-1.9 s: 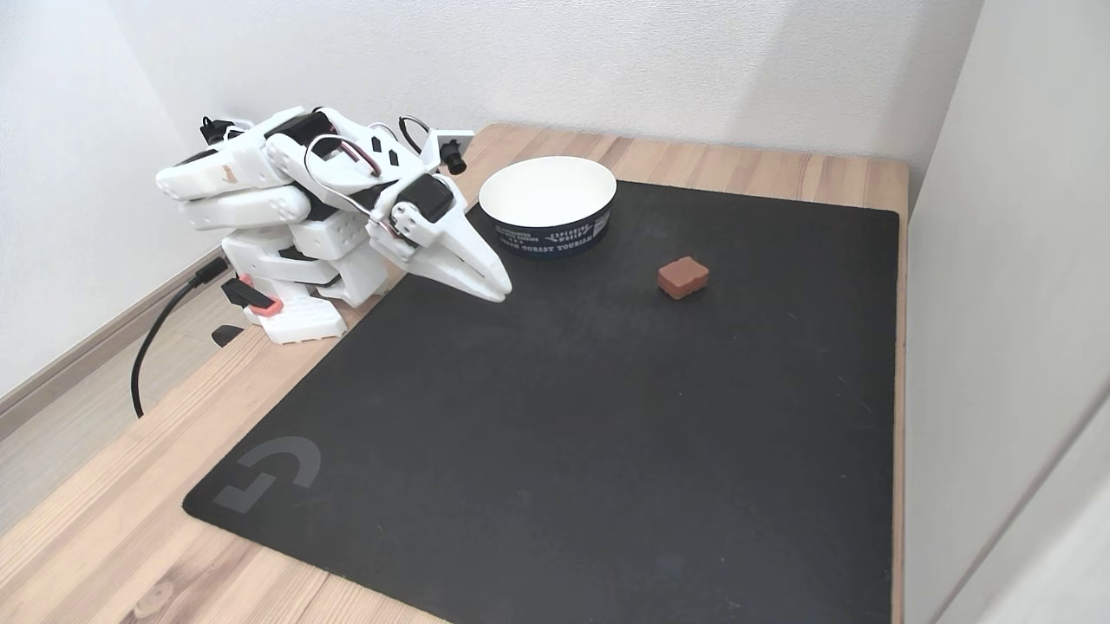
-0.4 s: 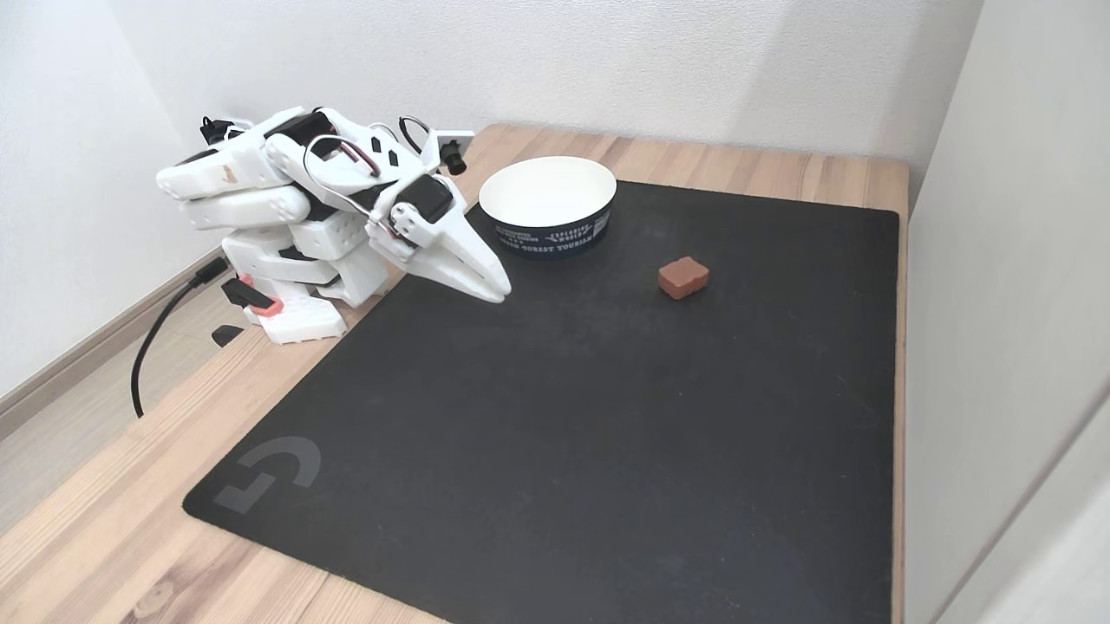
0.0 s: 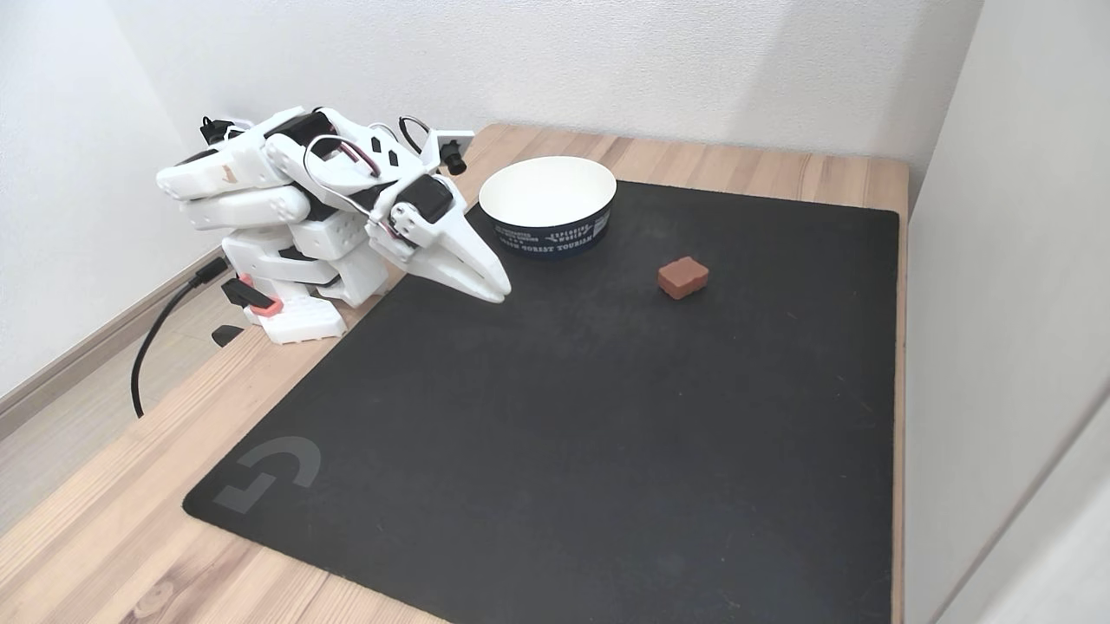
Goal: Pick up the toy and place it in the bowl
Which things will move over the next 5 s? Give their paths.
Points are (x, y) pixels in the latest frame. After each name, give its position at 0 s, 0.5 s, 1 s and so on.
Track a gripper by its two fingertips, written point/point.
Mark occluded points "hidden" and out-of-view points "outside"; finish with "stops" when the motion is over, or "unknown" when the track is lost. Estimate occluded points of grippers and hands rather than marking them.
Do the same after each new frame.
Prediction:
gripper: (504, 300)/(504, 300) (504, 300)/(504, 300) (504, 300)/(504, 300) (504, 300)/(504, 300) (504, 300)/(504, 300) (502, 270)/(502, 269) (587, 207)/(588, 207) (667, 222)/(668, 222) (696, 244)/(696, 244) (689, 258)/(690, 258) (689, 259)/(690, 258)

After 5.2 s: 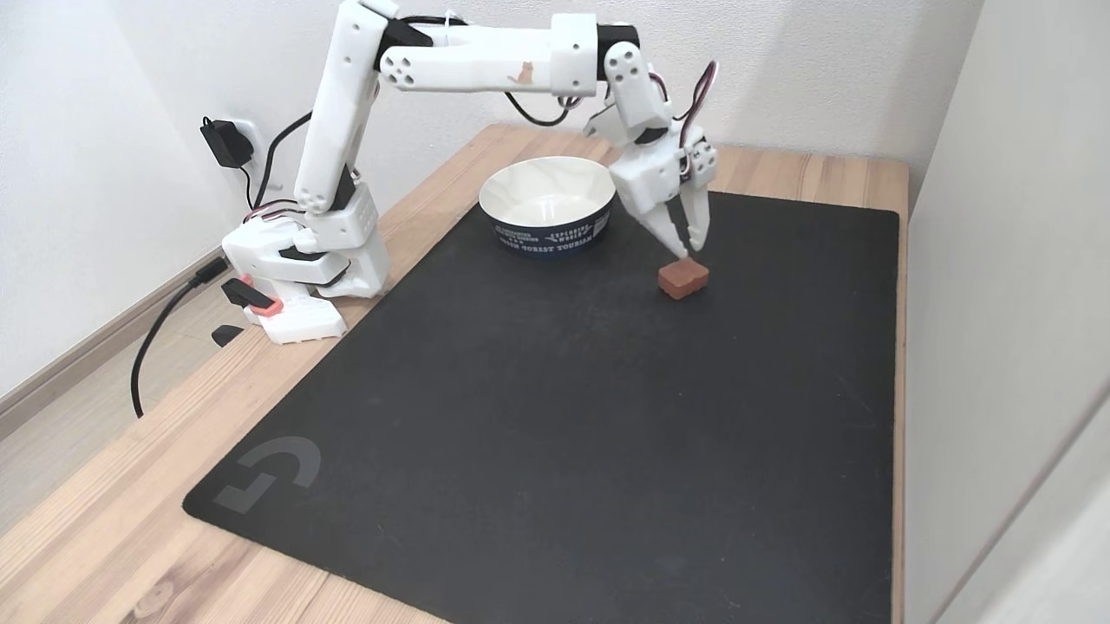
reddish-brown toy block: (683, 277) (683, 277) (683, 277) (683, 277) (683, 277) (683, 277) (683, 277) (683, 277) (682, 278) (679, 281) (692, 252)
gripper: (690, 255)/(690, 254) (679, 256)/(679, 255) (674, 251)/(688, 243) (652, 252)/(710, 223) (645, 276)/(705, 251) (649, 302)/(705, 279) (645, 312)/(698, 291) (646, 314)/(682, 300) (652, 314)/(678, 303) (654, 313)/(664, 308) (674, 275)/(684, 269)

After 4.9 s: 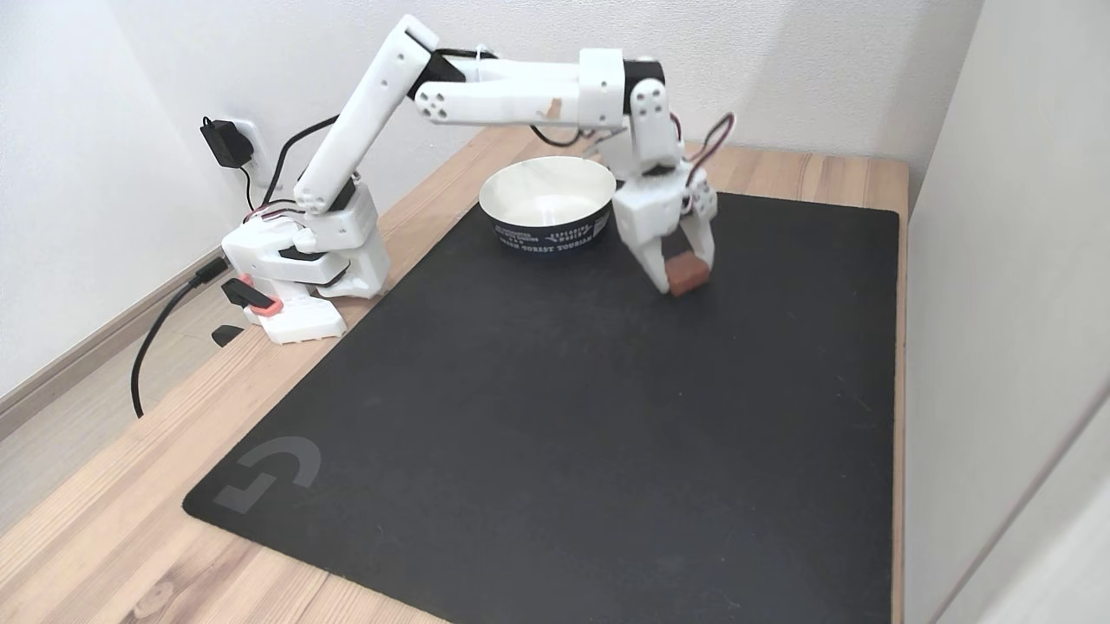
reddish-brown toy block: (687, 274) (688, 174) (629, 122) (565, 139) (544, 169) (559, 210) (564, 218) stops
gripper: (670, 294)/(680, 289) (692, 187)/(702, 179) (623, 133)/(632, 124) (547, 168)/(555, 160) (531, 191)/(540, 183) (534, 189)/(554, 171) (568, 152)/(569, 151) (528, 231)/(528, 230) (511, 291)/(511, 291) (504, 300)/(504, 300) (504, 300)/(504, 300)

